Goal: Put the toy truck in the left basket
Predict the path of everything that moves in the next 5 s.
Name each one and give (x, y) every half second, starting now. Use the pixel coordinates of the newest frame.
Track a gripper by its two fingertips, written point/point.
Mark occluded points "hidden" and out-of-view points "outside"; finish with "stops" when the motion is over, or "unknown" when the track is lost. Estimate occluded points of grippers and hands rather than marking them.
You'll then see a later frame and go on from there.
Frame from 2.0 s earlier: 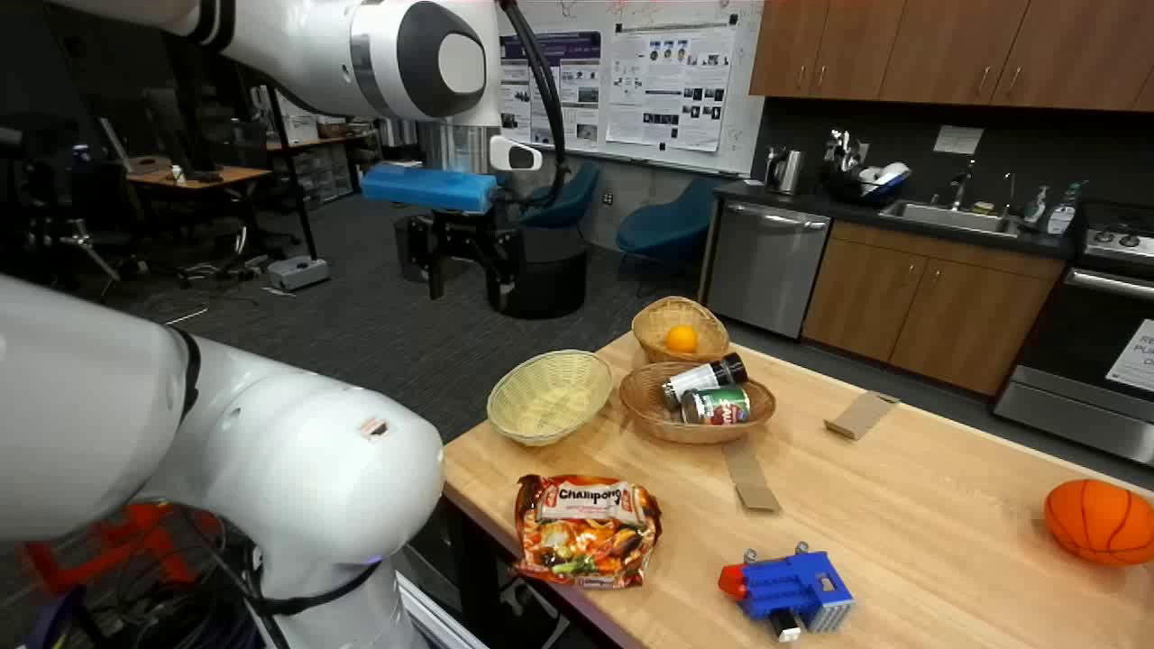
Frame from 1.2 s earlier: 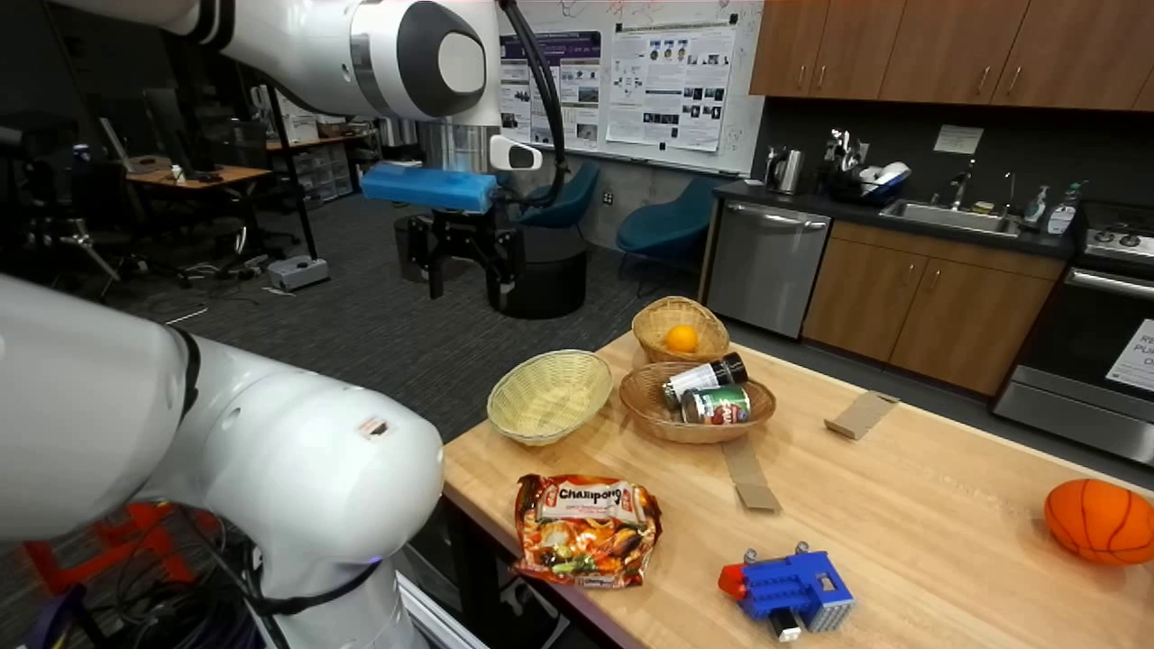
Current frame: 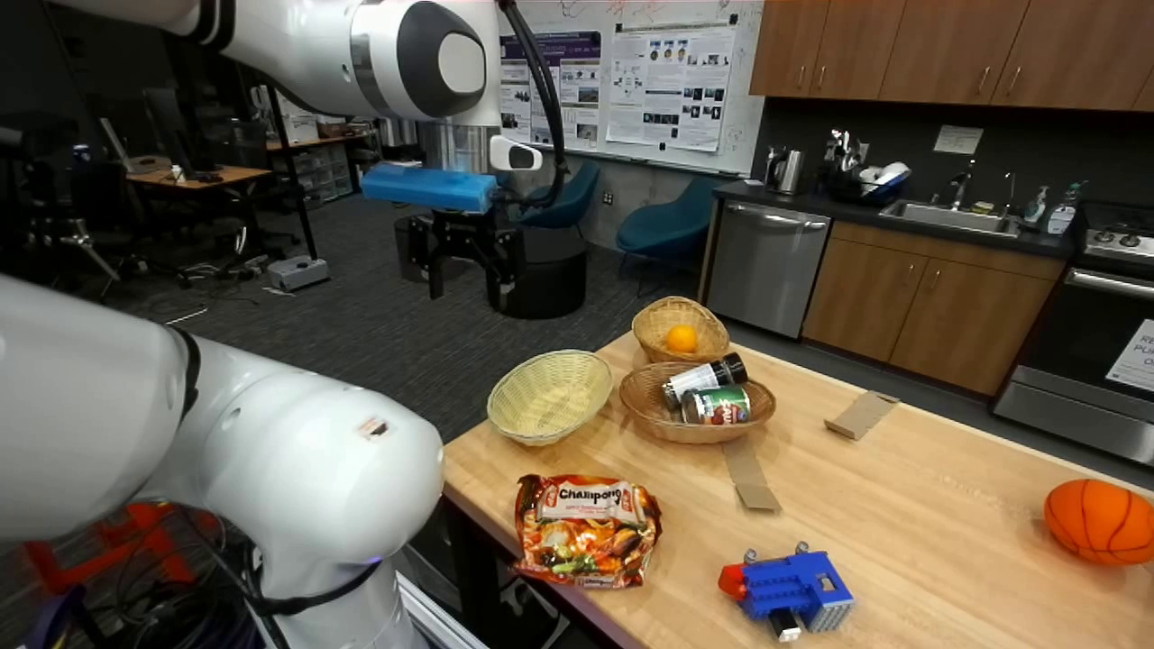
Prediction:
gripper: (499, 311)/(441, 300) (499, 311)/(441, 300) (499, 311)/(441, 300) (499, 311)/(441, 300) (505, 313)/(448, 301) (523, 322)/(465, 312) (566, 365)/(507, 356) (578, 398)/(518, 382) (552, 395)/(499, 369) (579, 415)/(531, 377) (619, 490)/(571, 435)

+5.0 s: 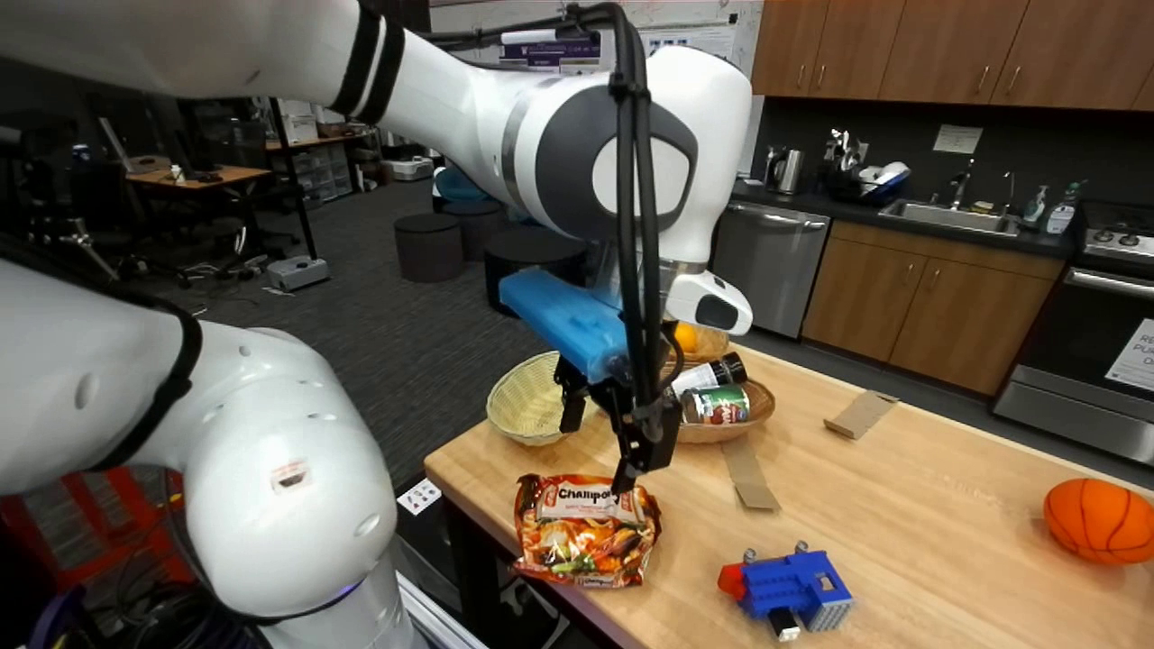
gripper: (619, 490)/(571, 435) (644, 473)/(595, 430) (702, 440)/(645, 413) (619, 405)/(576, 389) (604, 395)/(563, 378) (604, 397)/(563, 379) (611, 483)/(582, 452) (640, 579)/(616, 532) (719, 584)/(688, 544) (767, 564)/(733, 532) (734, 621)/(706, 582)

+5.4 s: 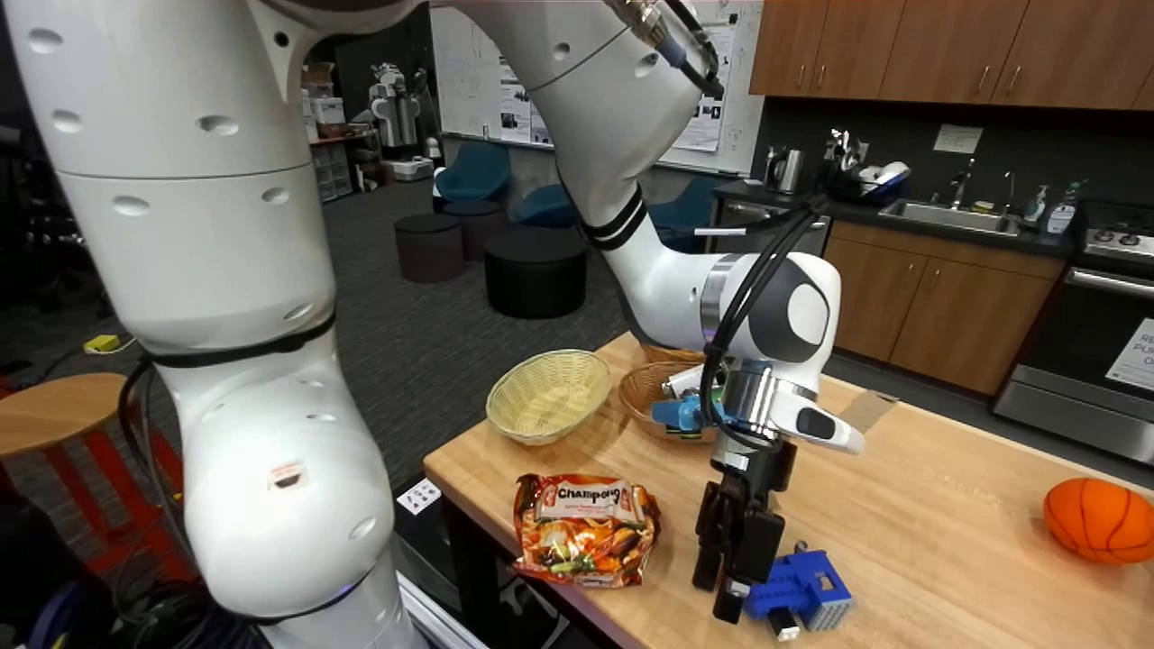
blue and red toy truck: (788, 591) (806, 593) (824, 595) (819, 588) (819, 588) (818, 587) (817, 584) (819, 580) stops
gripper: (724, 621)/(703, 591) (731, 625)/(723, 616) (775, 614)/(775, 613) (794, 586)/(780, 578) (794, 584)/(778, 575) (795, 584)/(777, 575) (817, 597)/(776, 573) (829, 593)/(780, 564) (843, 534)/(795, 507) (772, 555)/(741, 518) (769, 606)/(737, 561)

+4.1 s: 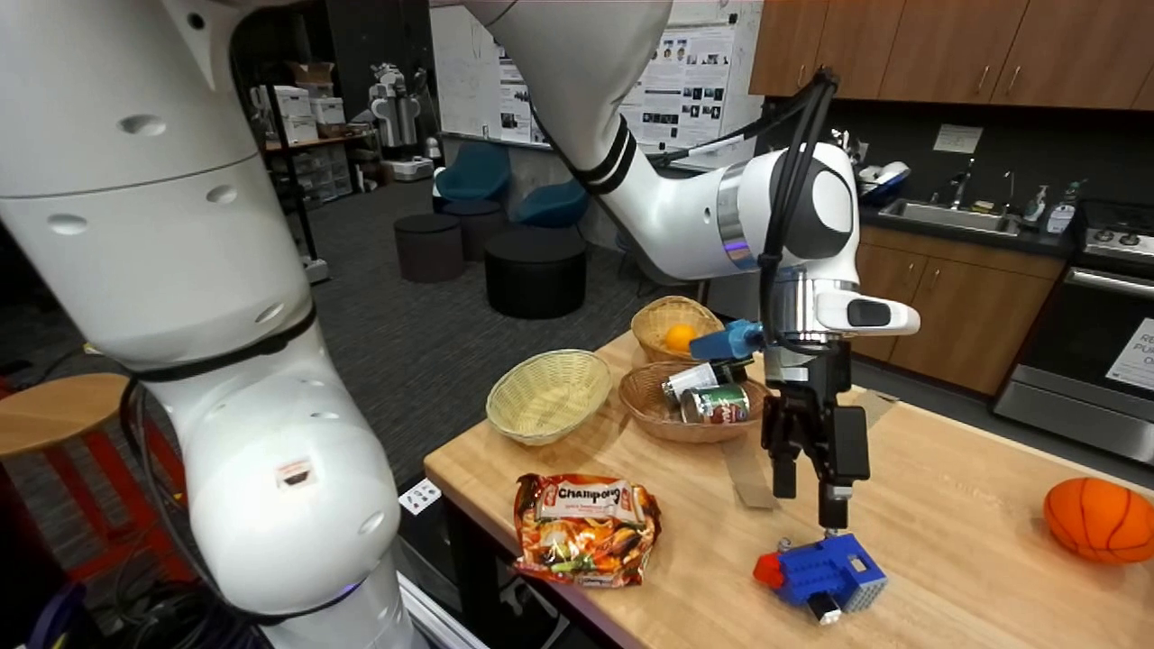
blue and red toy truck: (822, 575) (822, 575) (822, 575) (822, 575) (824, 578) (829, 586) (834, 585) (837, 568) (841, 551) (834, 489) (820, 396)
gripper: (832, 529)/(787, 502) (759, 574)/(729, 534) (785, 606)/(750, 561) (816, 565)/(775, 527) (803, 583)/(777, 535) (834, 624)/(808, 570) (846, 572)/(826, 537) (848, 558)/(832, 532) (851, 554)/(833, 528) (859, 505)/(836, 484) (837, 393)/(811, 382)

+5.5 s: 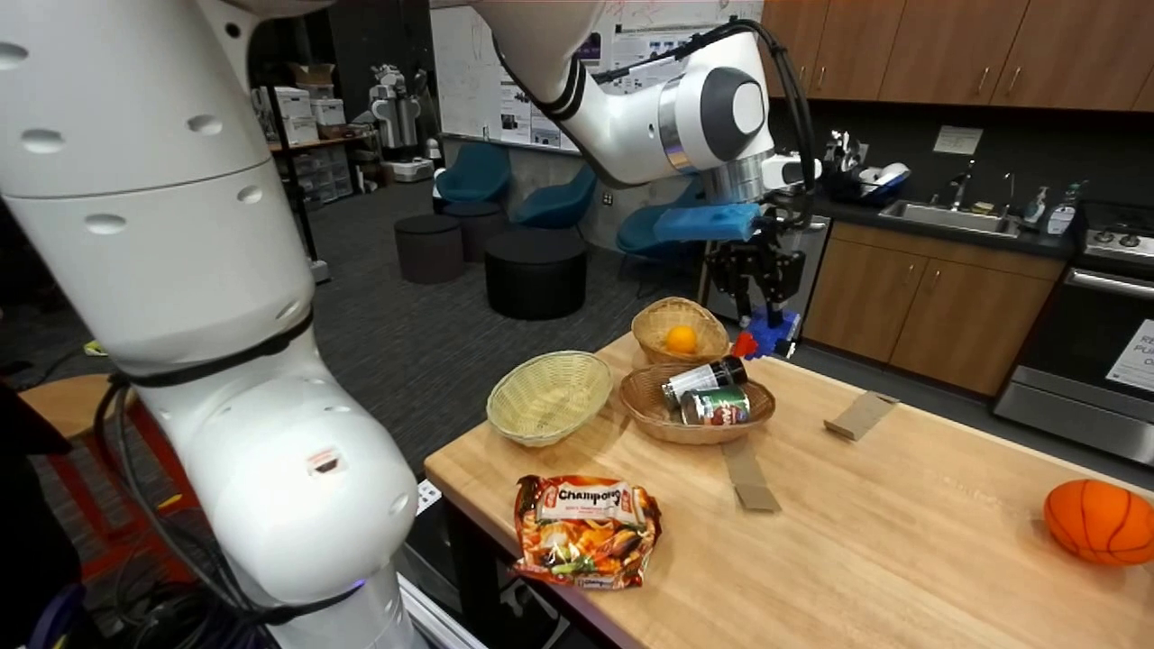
blue and red toy truck: (766, 335) (770, 329) (779, 331) (789, 337) (783, 332) (687, 294) (597, 278) (607, 342) (577, 358) (550, 361) (532, 400)
gripper: (775, 326)/(748, 322) (777, 322)/(746, 321) (785, 320)/(753, 321) (796, 331)/(764, 330) (805, 326)/(772, 328) (692, 283)/(665, 290) (596, 264)/(573, 274) (618, 331)/(592, 338) (592, 348)/(565, 351) (559, 352)/(532, 352) (568, 349)/(520, 349)

